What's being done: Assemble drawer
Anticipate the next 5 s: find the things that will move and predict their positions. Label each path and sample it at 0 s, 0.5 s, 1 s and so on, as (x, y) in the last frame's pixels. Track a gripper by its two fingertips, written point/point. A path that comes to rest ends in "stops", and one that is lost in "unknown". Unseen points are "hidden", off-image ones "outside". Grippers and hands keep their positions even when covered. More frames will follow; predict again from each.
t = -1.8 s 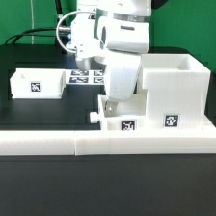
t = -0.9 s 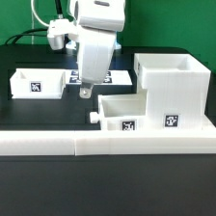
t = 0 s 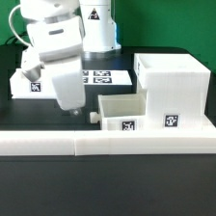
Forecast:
white drawer with knob: (125, 116) (129, 115) (132, 115) (132, 115) (132, 114) (132, 115) (133, 116) (147, 116) (157, 117) (160, 116) (160, 116)
gripper: (75, 113)/(71, 95) (82, 118)/(76, 99) (92, 119)/(89, 100) (91, 119)/(90, 100) (92, 118)/(90, 98) (91, 118)/(92, 98) (92, 118)/(92, 98) (101, 121)/(105, 99) (110, 118)/(114, 97) (120, 120)/(122, 97) (112, 118)/(114, 95)

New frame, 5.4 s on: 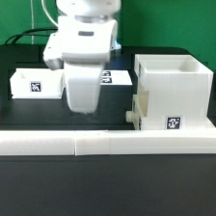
white drawer with knob: (38, 84) (38, 84) (38, 84) (38, 84) (38, 84) (38, 84) (38, 84) (38, 84) (39, 84) (42, 84) (46, 85)
gripper: (87, 112)/(90, 90) (76, 83)/(81, 70) (73, 82)/(81, 70) (53, 78)/(74, 70) (45, 73)/(73, 69) (47, 72)/(78, 70) (46, 78)/(75, 77) (47, 85)/(75, 84) (59, 85)/(69, 84) (63, 85)/(65, 85) (66, 84)/(67, 84)

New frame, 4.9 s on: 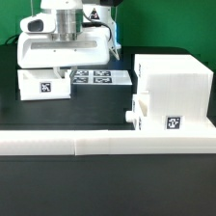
white drawer with knob: (45, 84) (54, 86) (63, 88) (72, 88) (83, 89) (94, 92) (105, 95) (106, 96) (112, 95) (119, 95) (120, 95)
gripper: (63, 85)/(65, 85) (74, 81)/(76, 80) (74, 81)/(76, 81) (78, 82)/(79, 81) (77, 82)/(77, 81) (76, 83)/(76, 82) (88, 88)/(88, 87) (90, 90)/(90, 89) (94, 88)/(94, 87) (101, 89)/(101, 88) (103, 90)/(102, 89)

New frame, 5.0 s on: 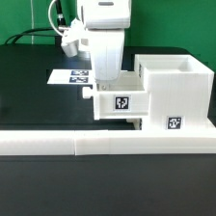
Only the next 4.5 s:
white drawer with knob: (120, 95) (124, 94) (128, 95) (131, 95) (131, 95) (131, 95) (131, 95) (137, 95) (161, 94) (164, 94)
gripper: (103, 90)/(102, 89) (105, 90)/(104, 89) (108, 91)/(108, 90) (112, 91)/(111, 90) (111, 77)/(107, 66) (86, 70)/(81, 58) (77, 81)/(72, 67) (91, 91)/(87, 75) (120, 93)/(116, 75) (100, 90)/(98, 72)

